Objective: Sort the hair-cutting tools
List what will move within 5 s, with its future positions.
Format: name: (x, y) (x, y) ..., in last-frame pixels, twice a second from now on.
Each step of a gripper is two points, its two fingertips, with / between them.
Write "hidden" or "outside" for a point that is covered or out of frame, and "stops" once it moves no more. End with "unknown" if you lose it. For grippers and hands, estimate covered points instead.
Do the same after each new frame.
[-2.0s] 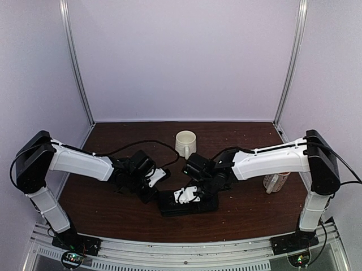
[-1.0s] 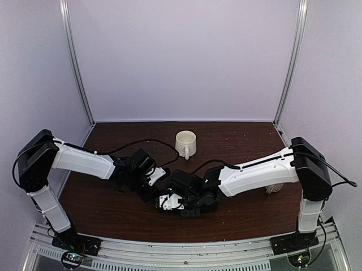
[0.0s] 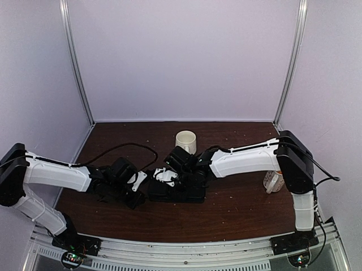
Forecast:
black zippered case: (177, 190) (181, 191) (178, 192) (179, 196) (179, 196) (178, 195) (174, 191) (175, 186) (172, 186) (170, 184) (163, 180)
left gripper: (141, 204)/(145, 200) (146, 204)/(150, 201) (145, 196)/(147, 193) (151, 187)/(153, 184) (153, 185)/(156, 182) (153, 185)/(155, 182) (151, 189)/(153, 186) (155, 203)/(158, 200) (151, 208)/(154, 204) (151, 207)/(154, 204) (140, 200)/(143, 198)
right gripper: (173, 196)/(184, 198) (190, 191)/(199, 192) (194, 187)/(200, 187) (204, 205)/(209, 204) (202, 212)/(208, 211) (191, 221)/(196, 219) (180, 216)/(186, 215) (175, 209)/(183, 209) (169, 205)/(178, 207) (170, 200)/(179, 202) (178, 183)/(188, 185)

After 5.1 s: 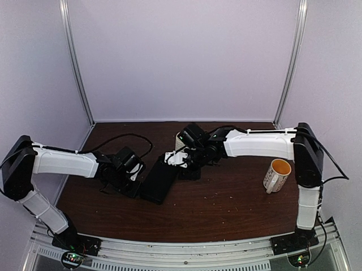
black zippered case: (161, 179) (161, 179) (164, 180) (178, 184) (185, 186) (186, 186) (185, 186) (183, 186) (185, 185) (187, 184) (189, 184)
left gripper: (137, 198)/(140, 196) (136, 195)/(139, 192) (137, 191)/(139, 188) (147, 186)/(150, 183) (155, 185)/(157, 182) (156, 186)/(158, 183) (154, 188)/(156, 185) (150, 192)/(152, 189) (152, 188)/(154, 185) (155, 182)/(157, 179) (157, 187)/(159, 184)
right gripper: (180, 178)/(191, 180) (175, 172)/(181, 173) (178, 172)/(184, 173) (194, 192)/(202, 191) (193, 207)/(201, 205) (182, 208)/(189, 205) (177, 204)/(184, 202) (175, 201)/(182, 200) (175, 199)/(183, 199) (176, 196)/(185, 197) (178, 193)/(188, 195)

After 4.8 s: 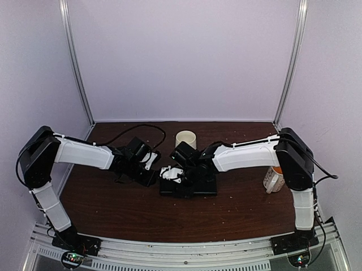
left gripper: (156, 182)/(158, 178) (158, 194)/(161, 190) (158, 204)/(161, 200) (158, 203)/(161, 199) (158, 200)/(161, 196) (156, 198)/(159, 195) (152, 198)/(155, 194) (152, 199)/(155, 195) (153, 201)/(156, 198) (155, 201)/(158, 197) (147, 186)/(151, 180)
right gripper: (176, 195)/(186, 197) (180, 191)/(190, 192) (189, 193)/(198, 194) (195, 208)/(204, 207) (193, 211)/(203, 210) (187, 207)/(195, 206) (178, 205)/(187, 205) (176, 204)/(185, 204) (176, 199)/(185, 201) (187, 194)/(196, 196) (202, 182)/(211, 186)

